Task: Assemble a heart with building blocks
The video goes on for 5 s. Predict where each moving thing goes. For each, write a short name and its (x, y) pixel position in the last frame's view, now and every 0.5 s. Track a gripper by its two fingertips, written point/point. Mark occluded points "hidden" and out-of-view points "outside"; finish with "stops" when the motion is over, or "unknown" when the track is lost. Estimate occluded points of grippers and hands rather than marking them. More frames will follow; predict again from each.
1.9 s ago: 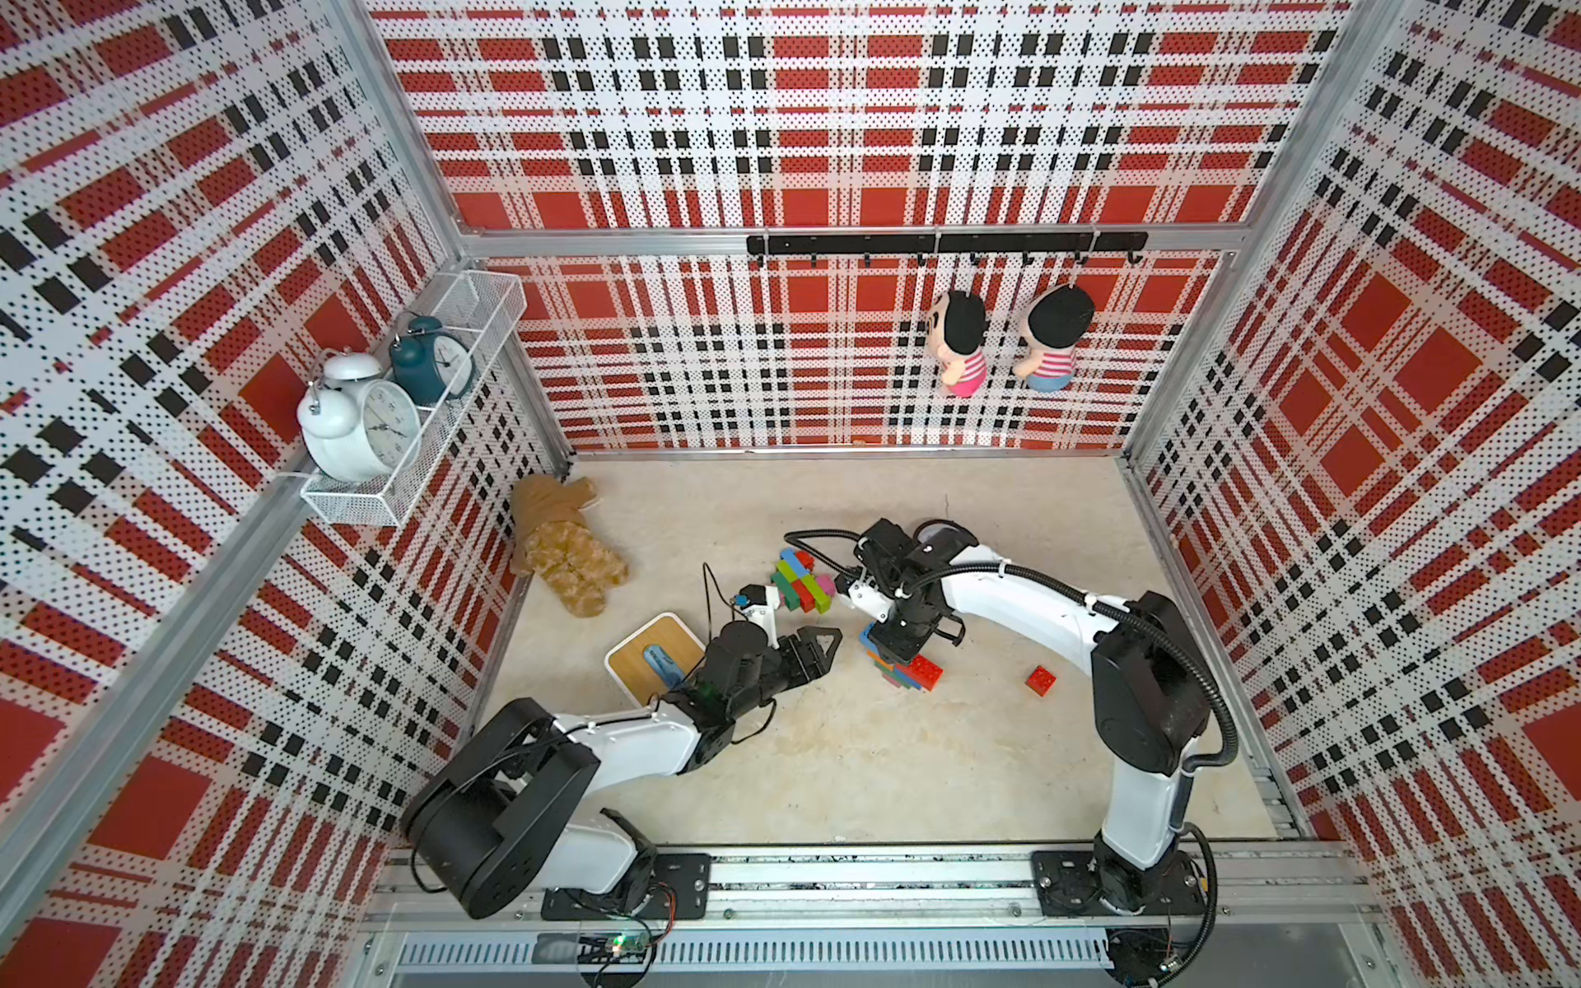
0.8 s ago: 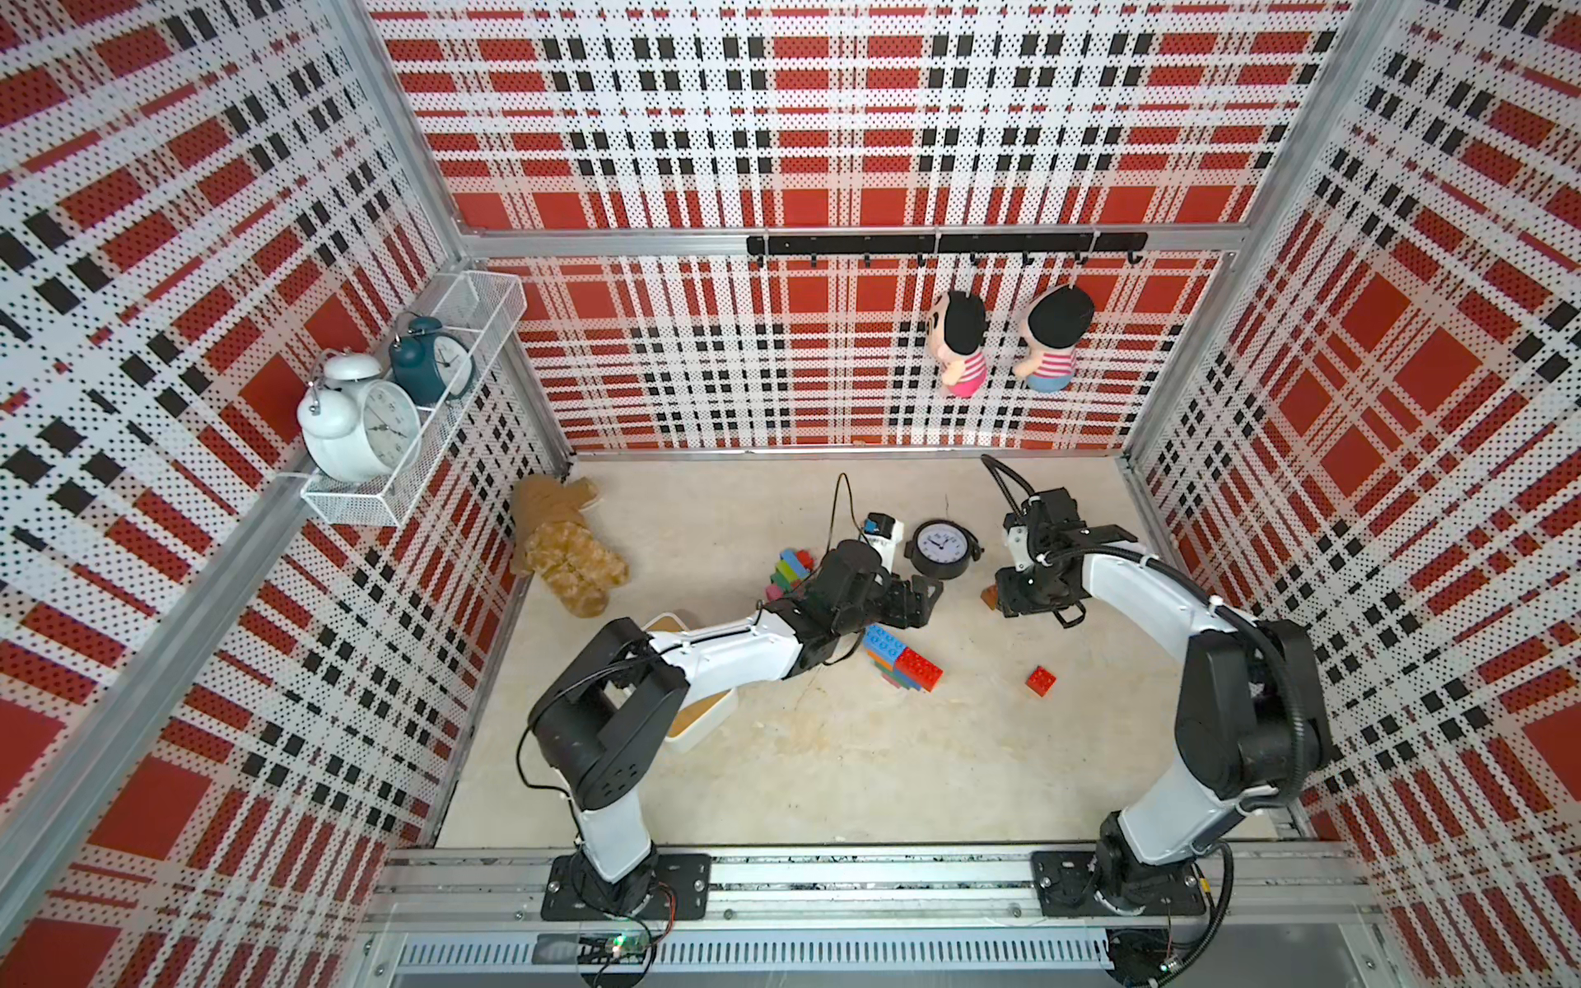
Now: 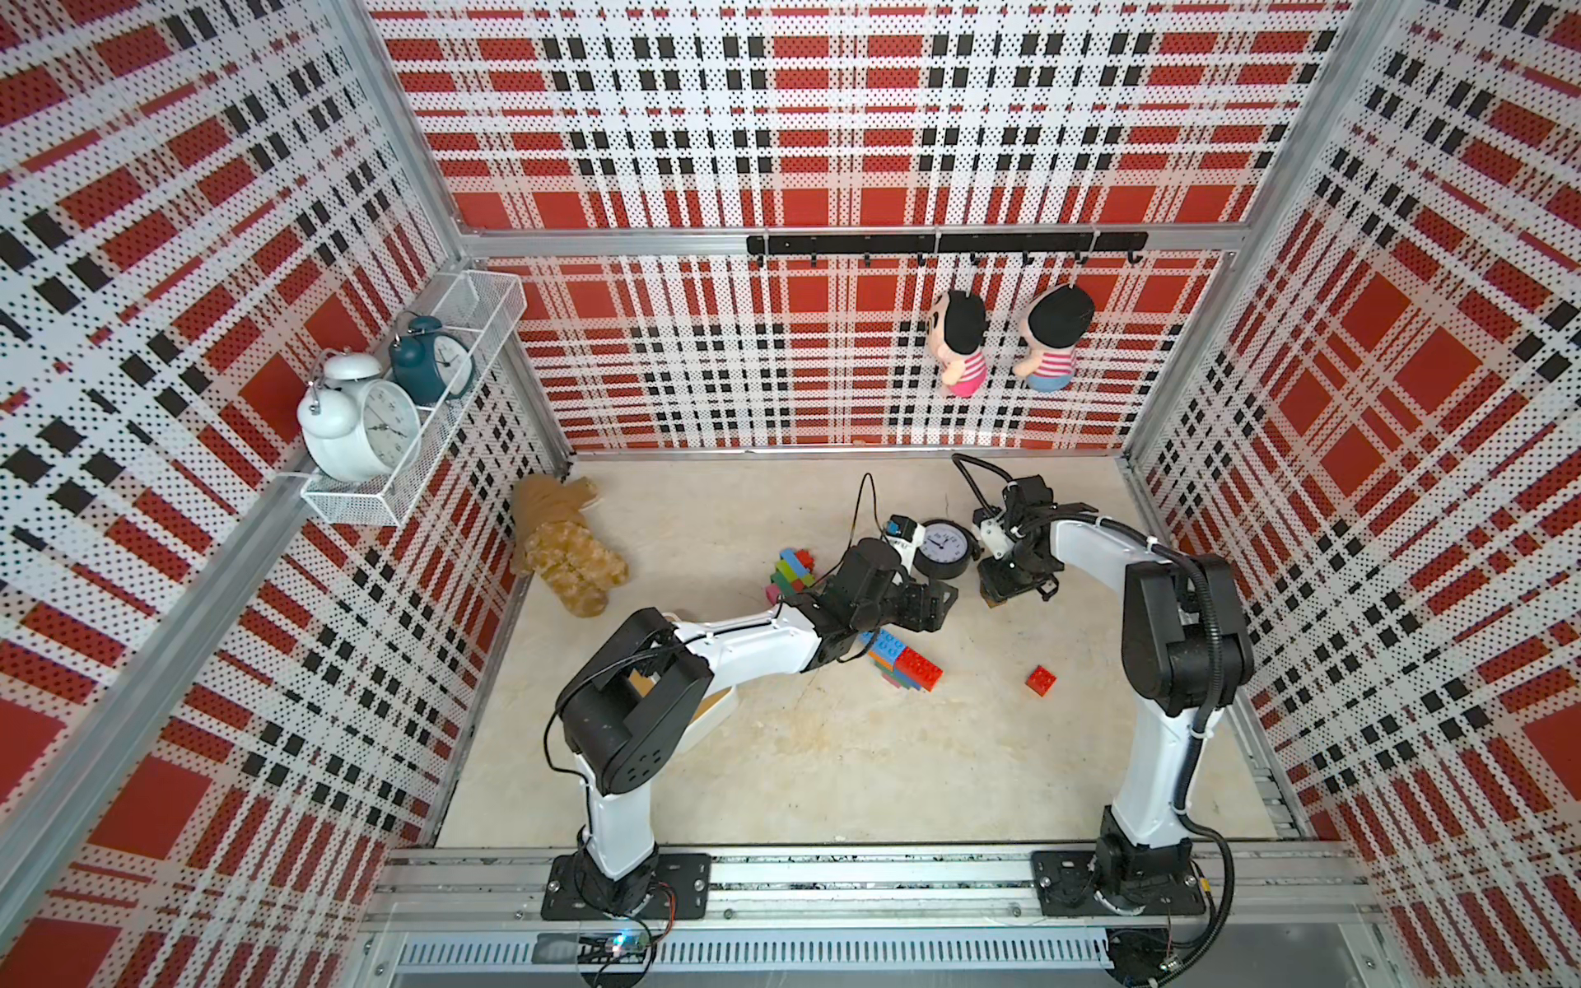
small orange brick: (993, 595) (993, 595) hidden hidden hidden hidden hidden hidden hidden (912, 664) (912, 664)
robot's left gripper: (917, 584)/(958, 596) (914, 584)/(955, 595) (822, 595)/(868, 593) (838, 622)/(876, 620) (845, 633)/(879, 632) (849, 637)/(880, 637) (851, 636)/(881, 636) (851, 636)/(881, 637) (849, 638)/(882, 638) (844, 590)/(887, 593) (874, 594)/(920, 606)
robot's right gripper: (985, 592)/(1006, 585) (986, 595)/(1001, 590) (955, 594)/(971, 586) (920, 649)/(933, 636) (913, 664)/(925, 650) (912, 669)/(924, 655) (911, 671)/(923, 656) (910, 672)/(922, 657) (899, 678)/(917, 654) (977, 623)/(1008, 616) (1028, 669)/(1061, 680)

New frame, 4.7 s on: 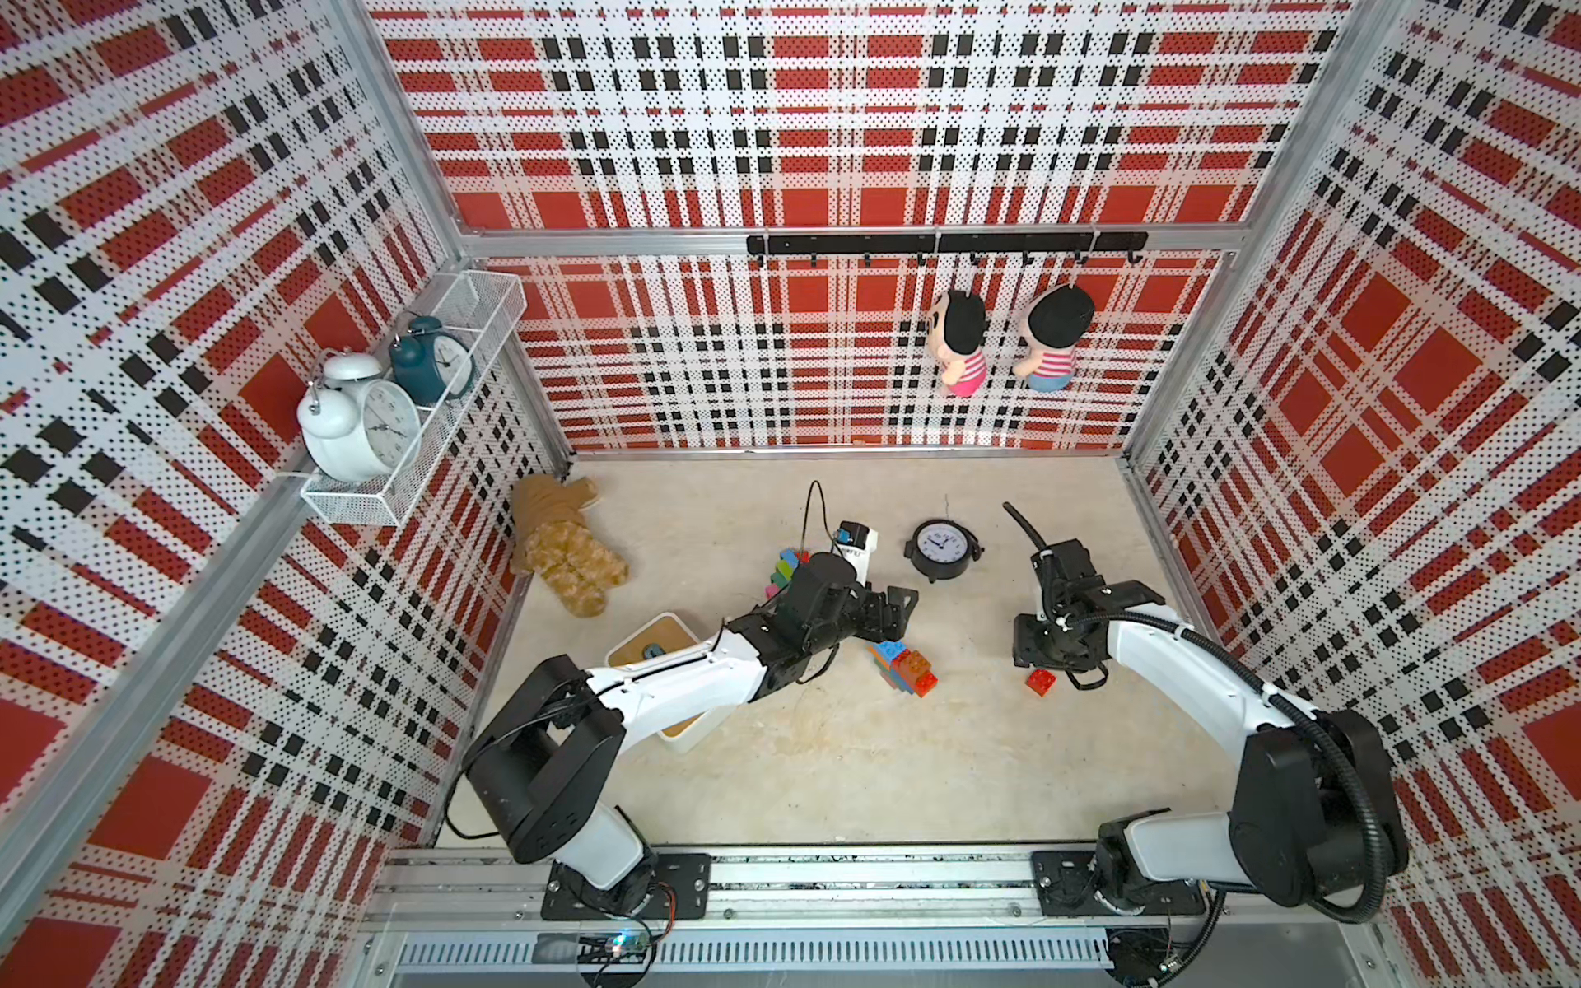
small red brick: (1040, 679) (1040, 679) (1040, 679) (1043, 682) (975, 659) (947, 668) (933, 685) (919, 701) (917, 694) hidden hidden
robot's left gripper: (869, 586)/(914, 595) (875, 597)/(920, 611) (874, 597)/(919, 611) (875, 595)/(920, 609) (817, 645)/(848, 648) (830, 635)/(857, 636) (848, 625)/(874, 627) (854, 612)/(878, 613) (829, 603)/(856, 602) (823, 605)/(860, 608) (815, 610)/(858, 614)
robot's right gripper: (1015, 652)/(1048, 656) (1028, 673)/(1060, 685) (1034, 674)/(1060, 684) (1037, 675)/(1057, 683) (968, 653)/(986, 652) (937, 669)/(954, 664) (925, 689)/(941, 683) (908, 710)/(922, 703) (907, 682)/(922, 674) (898, 600)/(915, 593) (903, 618)/(920, 611)

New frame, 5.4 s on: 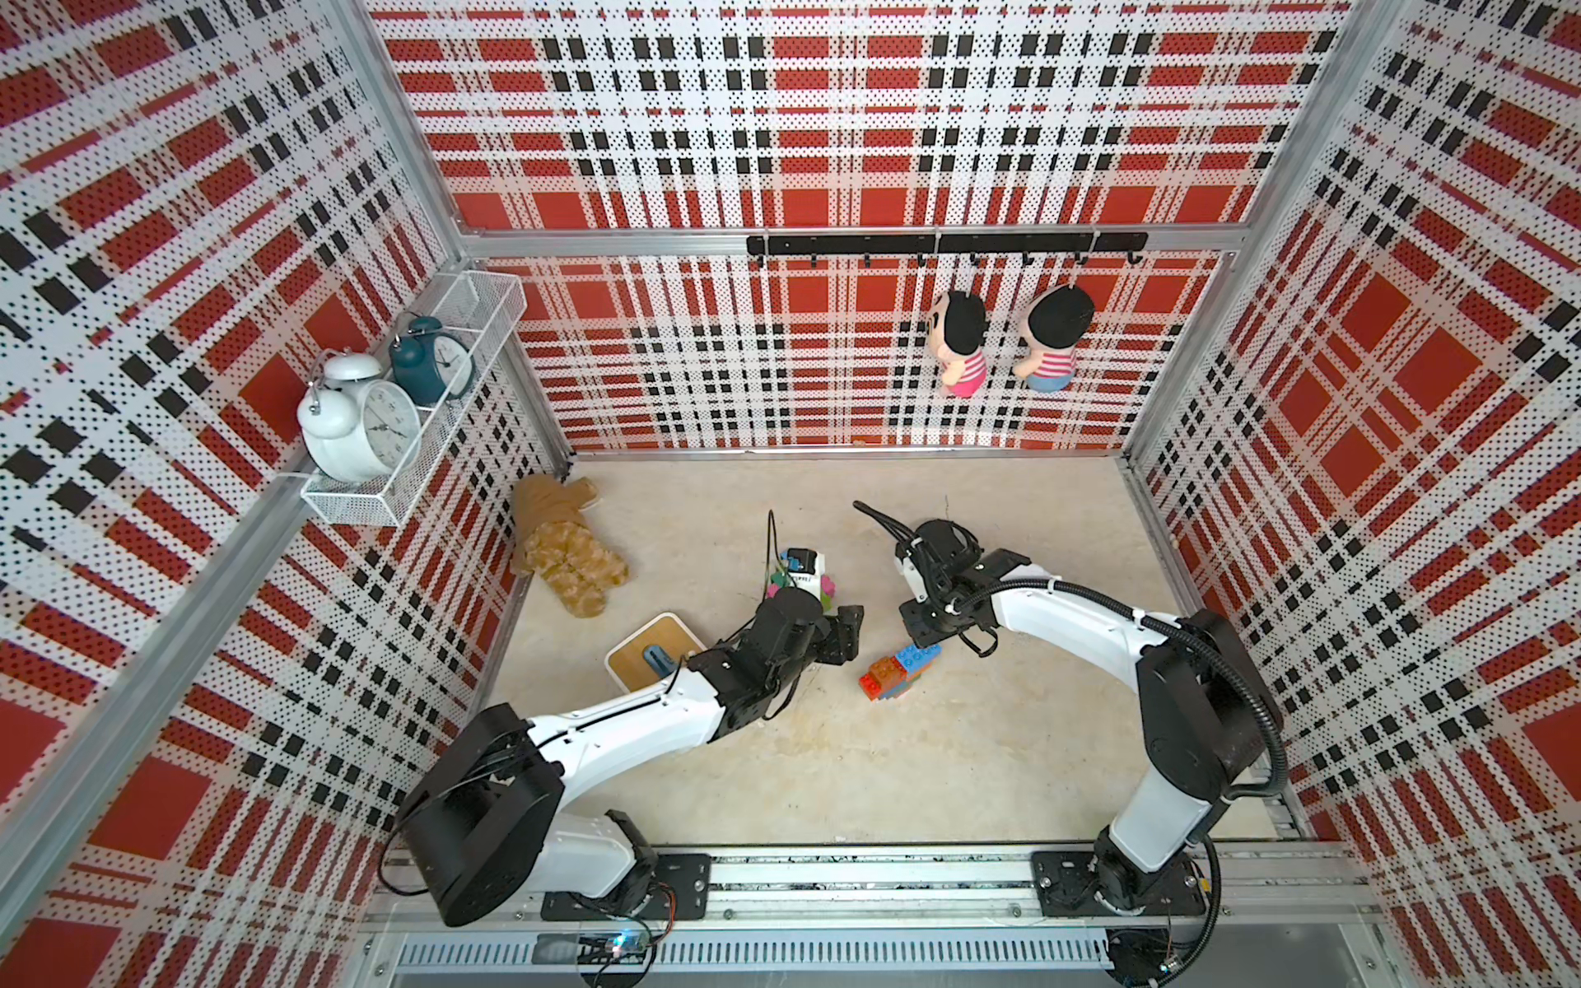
robot's left gripper: (820, 607)/(862, 611) (825, 605)/(867, 610) (843, 615)/(889, 620) (847, 635)/(884, 634) stops
robot's right gripper: (912, 629)/(929, 622) (936, 651)/(954, 644) (946, 647)/(964, 640) (929, 657)/(942, 645) (919, 670)/(930, 655) (920, 673)/(931, 658) (918, 676)/(929, 661) (917, 677)/(928, 661) (915, 679)/(925, 663) (914, 680)/(924, 664) (891, 687)/(917, 651)

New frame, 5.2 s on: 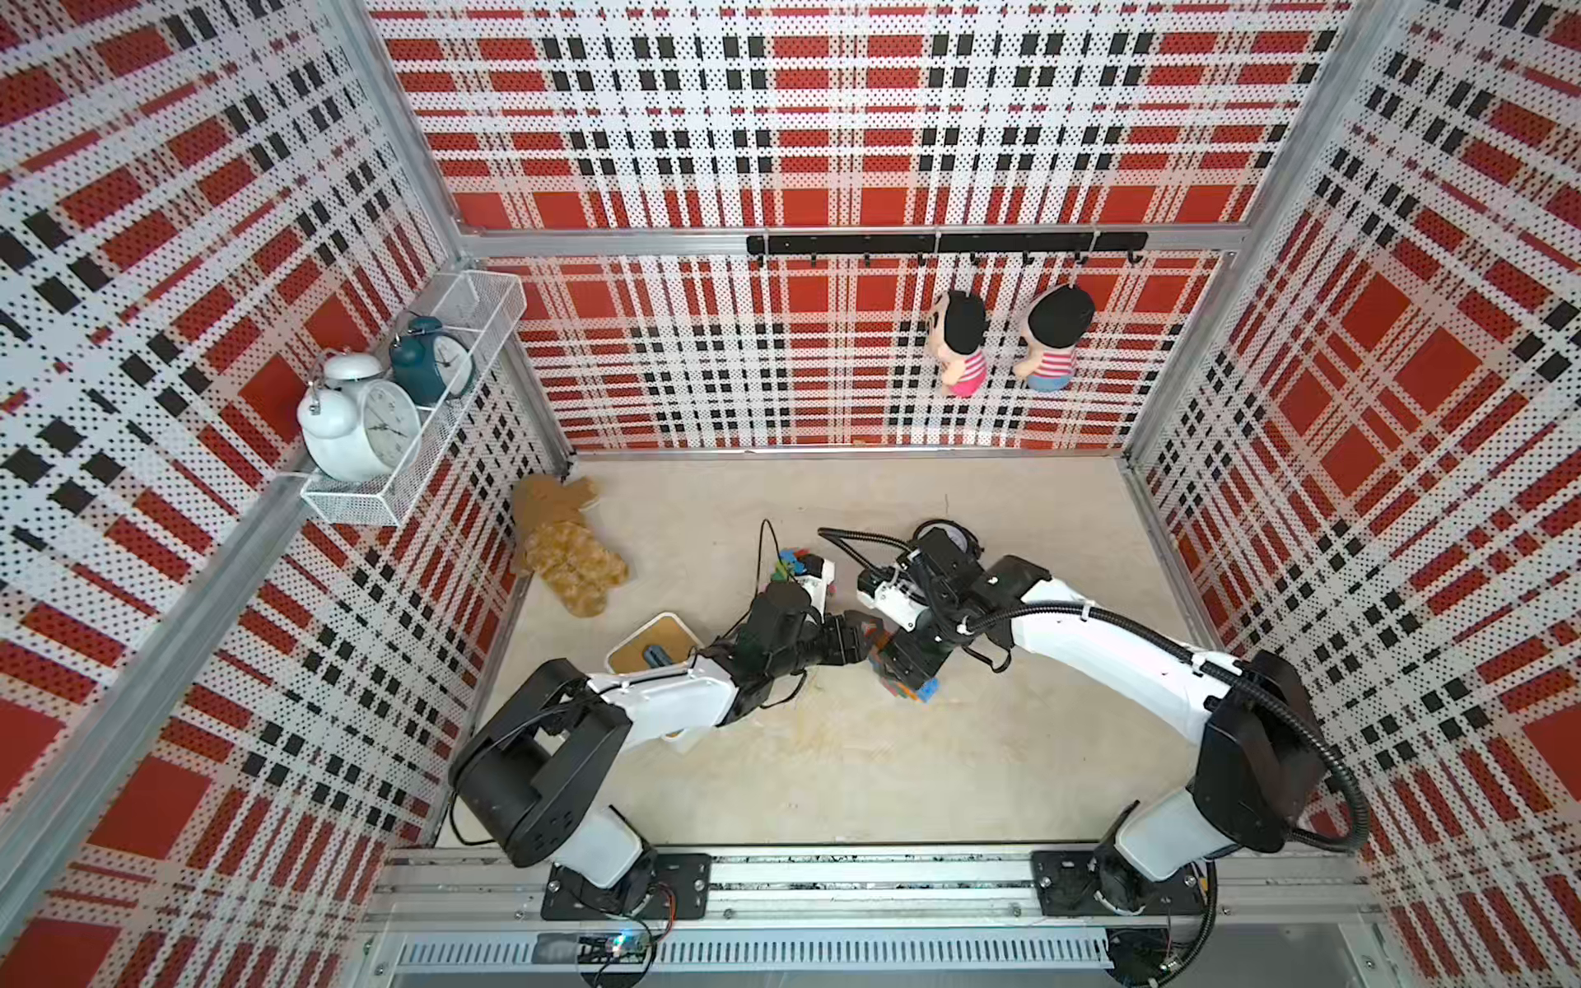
multicolored block assembly: (902, 667) (899, 664) (899, 664) (898, 660) (891, 643) (877, 644) (877, 647) stops
small orange brick: hidden (882, 647) (882, 647) (884, 641) (893, 616) (885, 619) (889, 623) (899, 627) stops
robot's left gripper: (848, 625)/(881, 624) (789, 632)/(825, 626) (787, 630)/(823, 623) (789, 615)/(825, 609) (761, 587)/(802, 578) (751, 585)/(794, 575) (750, 585)/(793, 575) (719, 579)/(770, 563) (622, 567)/(682, 544) (617, 579)/(681, 566) (602, 584)/(664, 570)
robot's right gripper: (882, 673)/(910, 637) (883, 679)/(904, 653) (888, 675)/(902, 660) (890, 669)/(903, 657) (884, 641)/(895, 640) (868, 643)/(877, 647) (875, 644)/(886, 650) (887, 648)/(908, 657) (973, 612)/(1025, 620) (1046, 601)/(1110, 605) (1025, 582)/(1085, 581)

